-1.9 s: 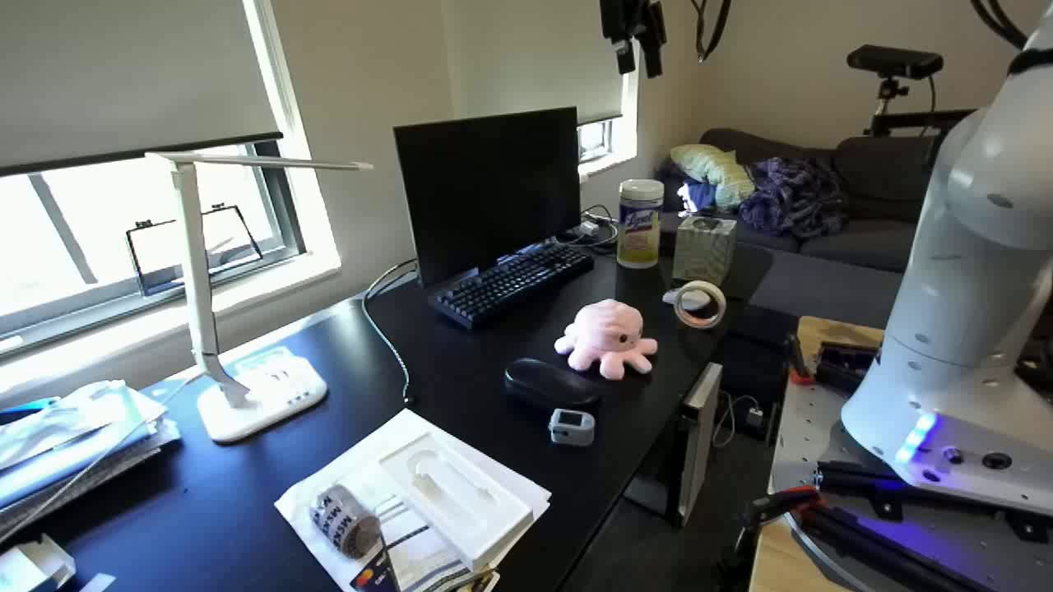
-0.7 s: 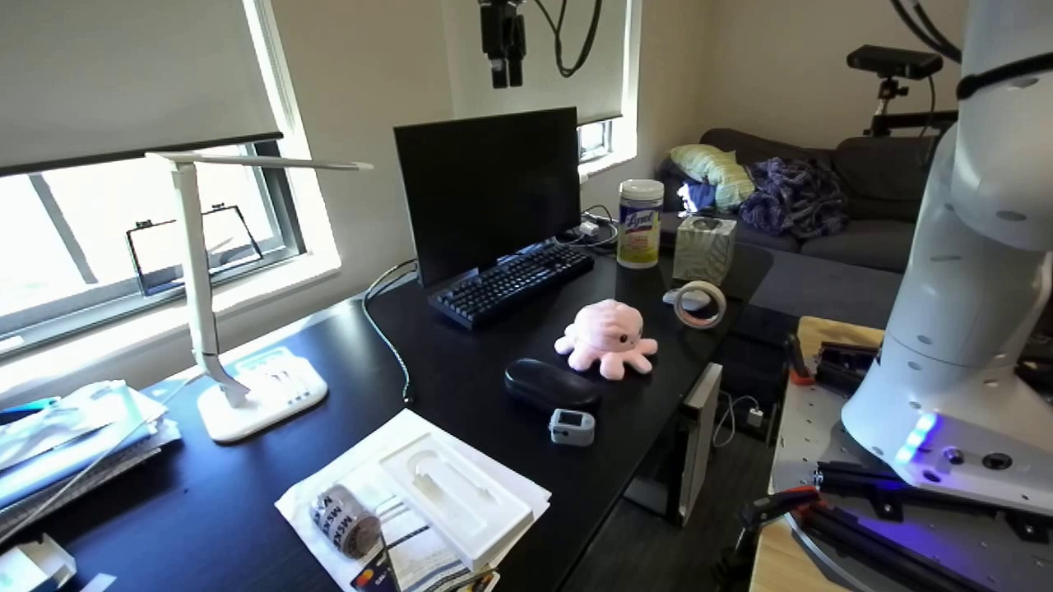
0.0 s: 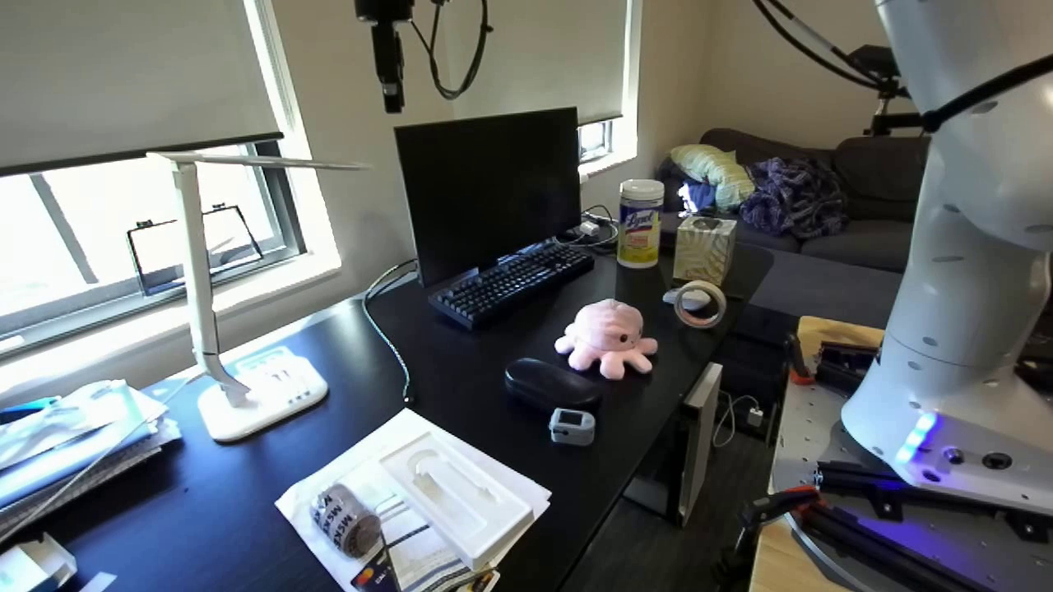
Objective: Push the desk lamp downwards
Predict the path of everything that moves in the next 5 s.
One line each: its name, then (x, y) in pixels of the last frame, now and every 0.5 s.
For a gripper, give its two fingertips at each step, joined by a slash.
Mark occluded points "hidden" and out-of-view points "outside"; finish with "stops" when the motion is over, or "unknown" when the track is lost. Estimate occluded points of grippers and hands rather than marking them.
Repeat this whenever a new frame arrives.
gripper: (399, 105)/(395, 112) (370, 122)/(372, 133) (333, 143)/(342, 160) (326, 156)/(341, 174) (323, 167)/(343, 184) (332, 149)/(352, 164) (330, 162)/(348, 179) (326, 161)/(344, 180) (322, 142)/(340, 163) (325, 161)/(345, 181) (313, 185)/(338, 203)

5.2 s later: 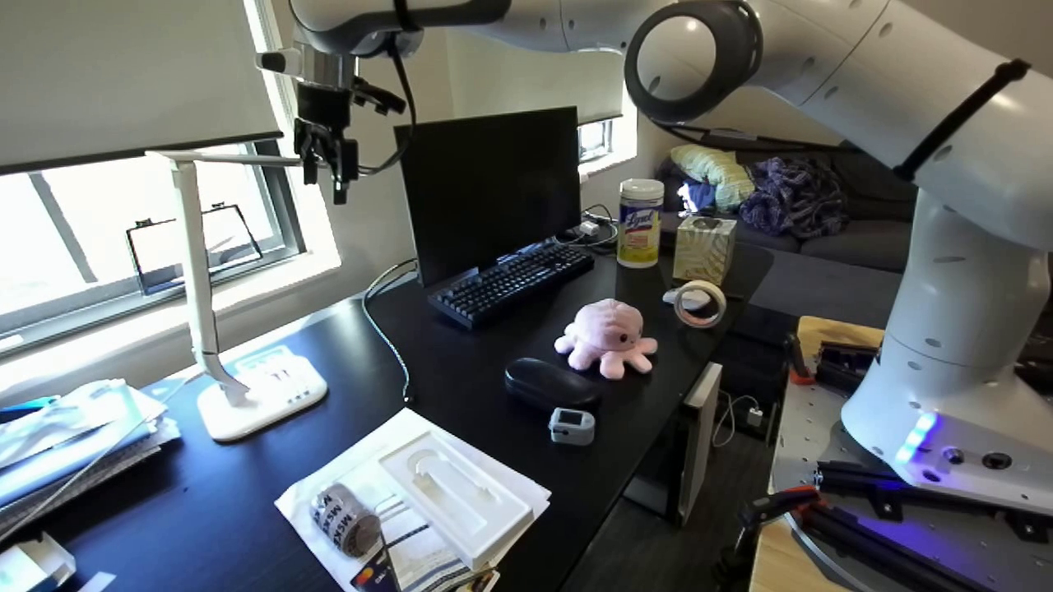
gripper: (313, 185)/(339, 202) (310, 129)/(332, 149) (308, 143)/(332, 164) (310, 174)/(340, 193) (308, 205)/(345, 217) (318, 164)/(346, 177) (298, 151)/(322, 170) (297, 175)/(320, 196) (296, 200)/(322, 218) (287, 224)/(318, 238) (321, 207)/(349, 215)

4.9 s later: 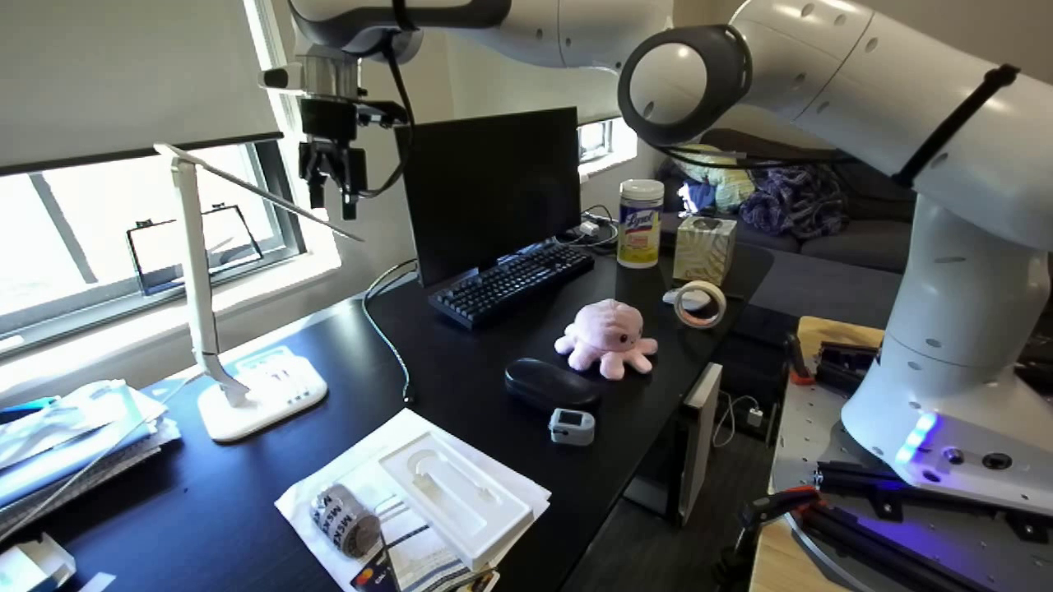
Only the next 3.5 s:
gripper: (320, 210)/(348, 218) (311, 204)/(336, 221) (297, 219)/(322, 242) (267, 236)/(299, 260) (230, 248)/(270, 273) (273, 251)/(306, 271) (326, 209)/(351, 219) (309, 148)/(340, 147)

